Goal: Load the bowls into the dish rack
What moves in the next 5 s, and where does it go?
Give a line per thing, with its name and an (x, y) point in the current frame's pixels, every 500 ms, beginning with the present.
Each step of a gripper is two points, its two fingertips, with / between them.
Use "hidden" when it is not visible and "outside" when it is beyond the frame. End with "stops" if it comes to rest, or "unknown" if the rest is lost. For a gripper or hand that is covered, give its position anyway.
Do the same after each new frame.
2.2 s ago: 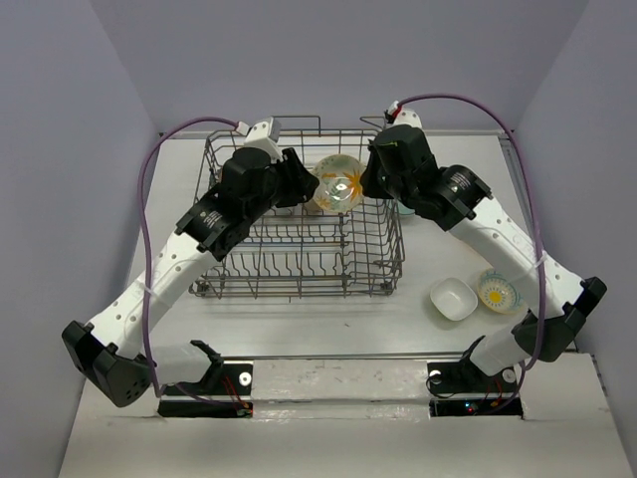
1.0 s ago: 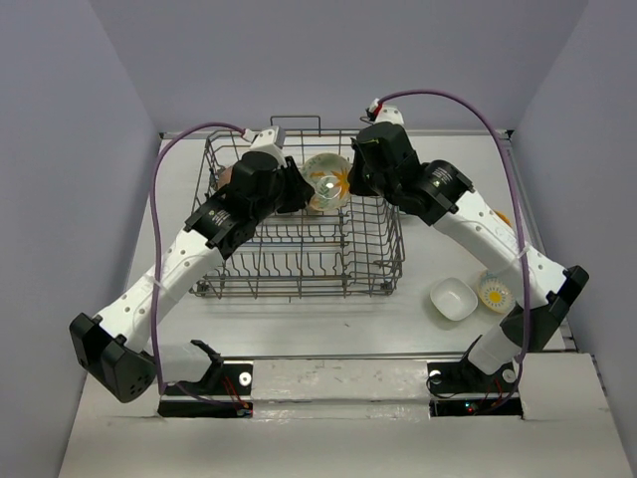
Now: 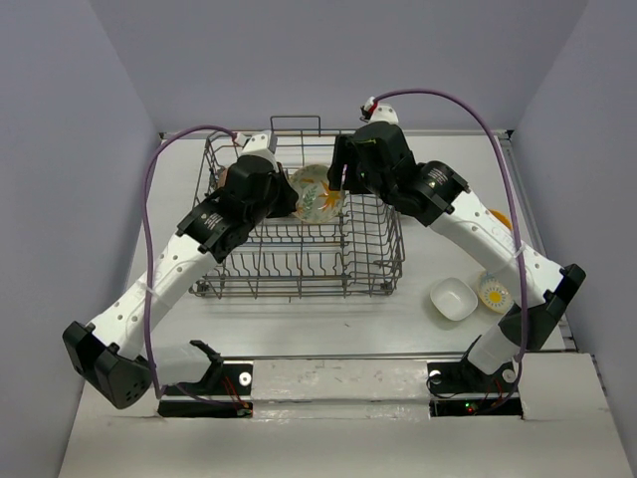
white bowl with orange flower: (316, 194) (304, 192) (259, 193) (202, 204) (200, 214) (208, 216) (221, 222) (217, 224) (217, 227) stops
robot's left gripper: (296, 195)/(296, 195) (291, 192)/(291, 192) (222, 195)/(222, 195) (178, 214)/(178, 214) (182, 216)/(182, 216) (194, 215)/(194, 215) (209, 221)/(209, 221) (204, 221)/(204, 221) (205, 223)/(205, 223) (210, 223)/(210, 223) (213, 223)/(213, 223)
robot's right gripper: (330, 172)/(356, 173) (324, 167)/(358, 168) (338, 166)/(374, 168) (343, 183)/(378, 183) (352, 194)/(386, 194) (356, 195)/(391, 195) (358, 200)/(393, 198) (359, 199)/(394, 197) (359, 201)/(394, 198) stops

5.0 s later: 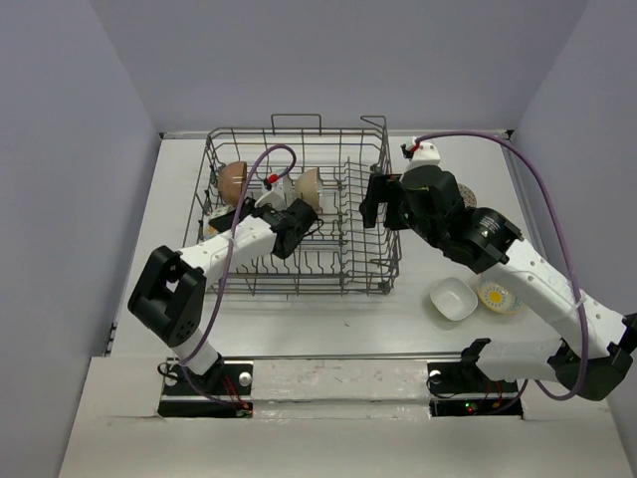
white bowl with orange flower: (222, 228) (225, 230) (230, 236) (232, 238) hidden hidden hidden hidden hidden hidden hidden
robot's left gripper: (213, 223)/(213, 223) (214, 224)/(217, 225) (219, 228)/(225, 232) (217, 228)/(235, 237) (212, 227)/(235, 234) (216, 226)/(243, 232) (224, 217)/(255, 223) (256, 203)/(289, 208) (265, 201)/(296, 207) (269, 207)/(300, 214) (272, 215)/(302, 222)
robot's right gripper: (362, 205)/(397, 202) (362, 205)/(397, 202) (362, 205)/(398, 202) (363, 206)/(398, 203) (363, 207)/(399, 203) (363, 207)/(398, 204) (362, 206)/(397, 203) (396, 204)/(435, 207) (452, 221)/(486, 236) (470, 226)/(494, 248) (473, 248)/(494, 272)

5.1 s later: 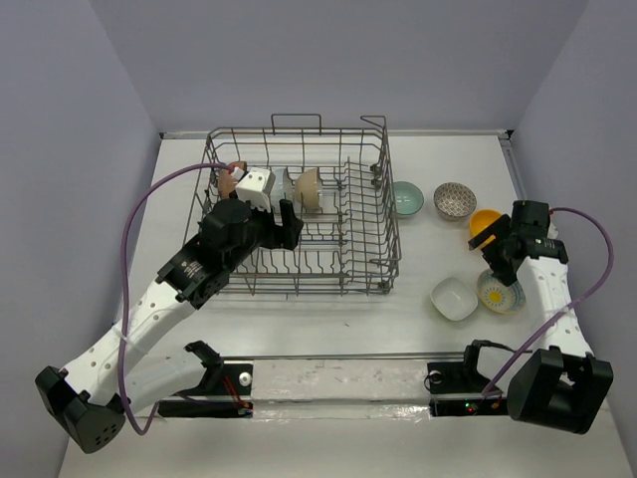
yellow and blue patterned bowl: (501, 291) (501, 291) (501, 291) (498, 291) (496, 291) (485, 280) (474, 265) (476, 227) (472, 165) (401, 158) (345, 153)
robot's left gripper: (272, 215)/(302, 222) (272, 215)/(302, 222) (273, 216)/(303, 223) (274, 217)/(304, 225) (276, 218)/(306, 225) (278, 219)/(308, 226) (282, 220)/(311, 227) (285, 205)/(315, 212) (287, 186)/(319, 192) (282, 180)/(317, 182) (290, 183)/(327, 182)
robot's right gripper: (473, 249)/(493, 273) (470, 266)/(486, 284) (472, 272)/(482, 284) (474, 277)/(479, 282) (471, 274)/(474, 278) (469, 260)/(469, 260) (464, 251)/(464, 251) (471, 214)/(471, 214) (468, 149)/(468, 149) (391, 115)/(391, 115) (337, 138)/(337, 138)

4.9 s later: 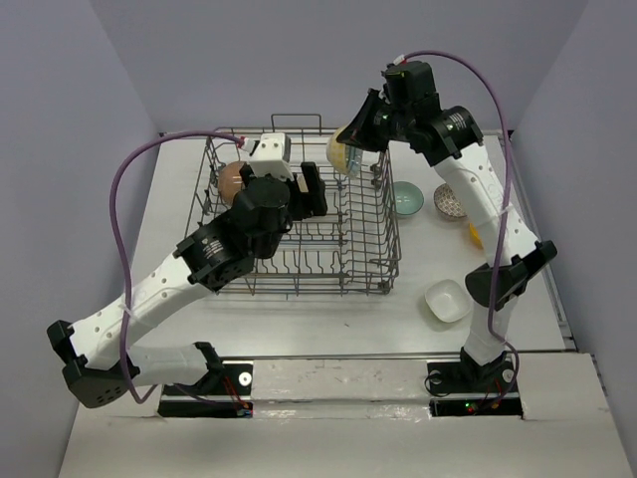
yellow and blue patterned bowl: (345, 152) (342, 154) (342, 154) hidden (342, 154) (340, 154) (336, 155) (333, 157) (330, 160) (322, 172) (304, 176)
robot's left gripper: (286, 183)/(323, 182) (302, 184)/(339, 182) (321, 175)/(358, 172) (330, 164)/(360, 160) (330, 171)/(351, 169) (328, 169)/(345, 166) (324, 171)/(333, 169) (322, 171)/(322, 171) (318, 175)/(318, 175) (312, 184)/(312, 184) (294, 188)/(294, 188)
robot's right gripper: (341, 137)/(341, 137) (334, 139)/(334, 139) (335, 138)/(335, 138) (335, 139)/(335, 139) (334, 139)/(334, 139) (332, 140)/(332, 140) (331, 144)/(331, 144) (332, 148)/(332, 148) (330, 151)/(330, 151) (330, 157)/(335, 160) (338, 151)/(350, 156)

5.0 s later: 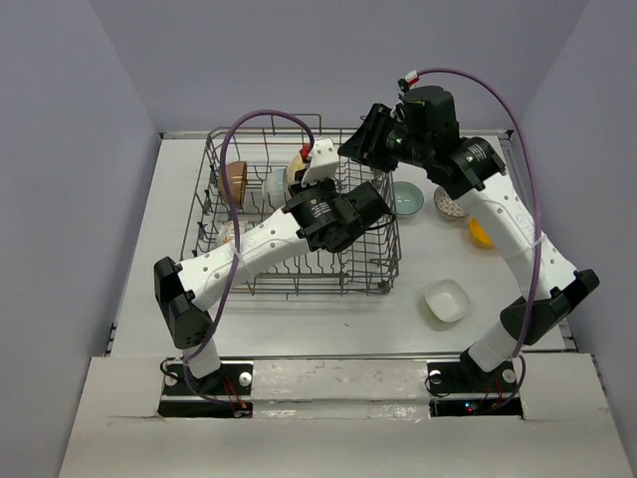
yellow and blue patterned bowl: (305, 176) (280, 194) (260, 209) (254, 215) (250, 213) (256, 205) (290, 200) (323, 202) (337, 201) (346, 198) (355, 195)
robot's left gripper: (294, 188)/(294, 188) (271, 202)/(271, 202) (248, 220)/(248, 220) (242, 223)/(242, 223) (242, 223)/(242, 223) (237, 217)/(237, 217) (278, 204)/(278, 204) (295, 202)/(295, 202) (314, 201)/(314, 201) (329, 195)/(329, 195) (335, 195)/(335, 195)
robot's right gripper: (338, 151)/(350, 156) (370, 160)/(386, 165) (377, 199)/(393, 203) (381, 208)/(398, 210) (384, 210)/(401, 212) (386, 209)/(403, 211) (366, 191)/(382, 191) (361, 189)/(374, 188) (364, 192)/(377, 190) (364, 192)/(376, 190) (371, 187)/(376, 186)

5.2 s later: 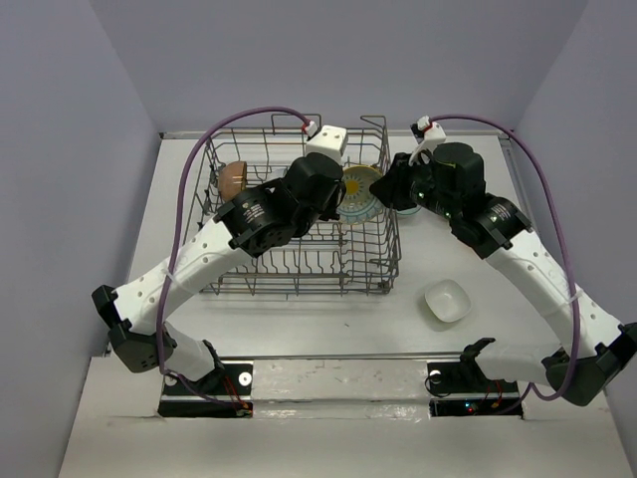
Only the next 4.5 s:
yellow and blue patterned bowl: (358, 194) (358, 188) (357, 185) (358, 186) hidden hidden hidden (247, 210) (250, 214) (253, 217)
robot's left gripper: (333, 194)/(333, 194) (326, 185)/(332, 186) (329, 181)/(334, 181) (334, 181)/(337, 181) (315, 191)/(317, 192) (250, 203)/(251, 203) (228, 202)/(230, 202) (234, 203)/(235, 203) (243, 208)/(244, 208) (245, 208)/(246, 208)
robot's right gripper: (370, 186)/(374, 186) (371, 187)/(371, 187) (374, 184)/(374, 184) (371, 182)/(380, 183) (377, 172)/(393, 173) (401, 171)/(419, 173) (402, 183)/(420, 185) (406, 189)/(424, 191) (408, 195)/(426, 197) (408, 199)/(426, 200)

